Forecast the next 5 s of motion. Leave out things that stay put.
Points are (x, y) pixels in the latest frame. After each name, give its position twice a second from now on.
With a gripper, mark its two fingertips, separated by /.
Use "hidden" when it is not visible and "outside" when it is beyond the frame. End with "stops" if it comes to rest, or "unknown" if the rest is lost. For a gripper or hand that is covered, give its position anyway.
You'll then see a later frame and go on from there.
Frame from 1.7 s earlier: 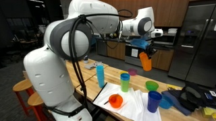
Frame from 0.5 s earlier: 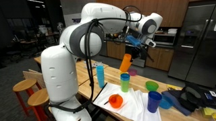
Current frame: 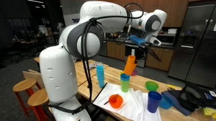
orange plastic cup: (130, 66) (132, 70) (127, 66) (126, 65) (128, 65) (126, 65) (126, 66) (126, 67) (126, 67) (126, 69) (126, 74)
gripper: (135, 64)/(135, 63) (136, 67)/(136, 67) (129, 63)/(129, 63) (130, 62)/(129, 62) (132, 63)/(132, 62) (129, 63)/(129, 62) (129, 63)/(128, 63) (128, 64)/(128, 63) (129, 64)/(128, 64) (129, 66)/(129, 66) (129, 66)/(128, 66)

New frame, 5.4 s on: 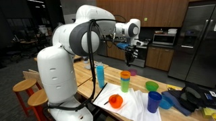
gripper: (129, 67)/(128, 66) (129, 67)/(128, 66) (129, 67)/(128, 66) (134, 65)/(132, 62) (140, 64)/(139, 59) (144, 70)/(142, 64) (159, 94)/(153, 85) (163, 108)/(156, 95) (162, 108)/(156, 95) (168, 109)/(158, 95) (177, 119)/(162, 105)

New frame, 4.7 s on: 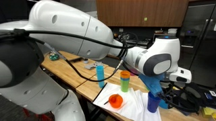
gripper: (170, 108)/(159, 95) outside/(165, 117) outside outside outside outside outside outside stops

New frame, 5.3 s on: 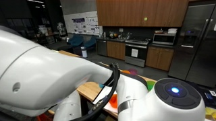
gripper: outside outside outside outside/(176, 119) (191, 119)/(168, 109) (173, 103)/(155, 97) (172, 99)/(154, 92) (172, 99)/(155, 92) (174, 102)/(156, 94) (173, 103)/(157, 93) (164, 98)/(150, 90)

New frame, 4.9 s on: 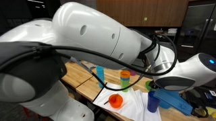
dark blue plastic cup: (154, 102) (154, 102) (154, 102) (154, 102) (154, 102) (154, 102) (154, 102) (154, 102) (154, 101) (155, 99) (156, 95)
gripper: (165, 98)/(151, 90) (157, 90)/(145, 85) (160, 92)/(148, 88) (159, 94)/(147, 89) (162, 98)/(150, 91) (161, 97)/(149, 89) (157, 93)/(146, 87) (155, 96)/(145, 89) (152, 95)/(148, 93) (152, 93)/(151, 92) (152, 89)/(151, 89)

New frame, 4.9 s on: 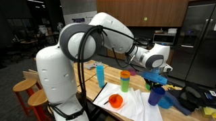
dark blue plastic cup: (156, 96) (155, 94) (154, 93) (156, 91) (162, 78) (155, 61) (150, 48) (148, 48) (143, 53) (144, 55) (143, 57)
gripper: (152, 90)/(151, 90) (149, 88)/(148, 87) (149, 88)/(149, 88) (149, 88)/(149, 88) (158, 73)/(157, 73) (148, 49)/(147, 49) (145, 47)/(144, 48) (145, 47)/(144, 48) (138, 51)/(138, 51) (141, 52)/(140, 52) (138, 55)/(138, 55)

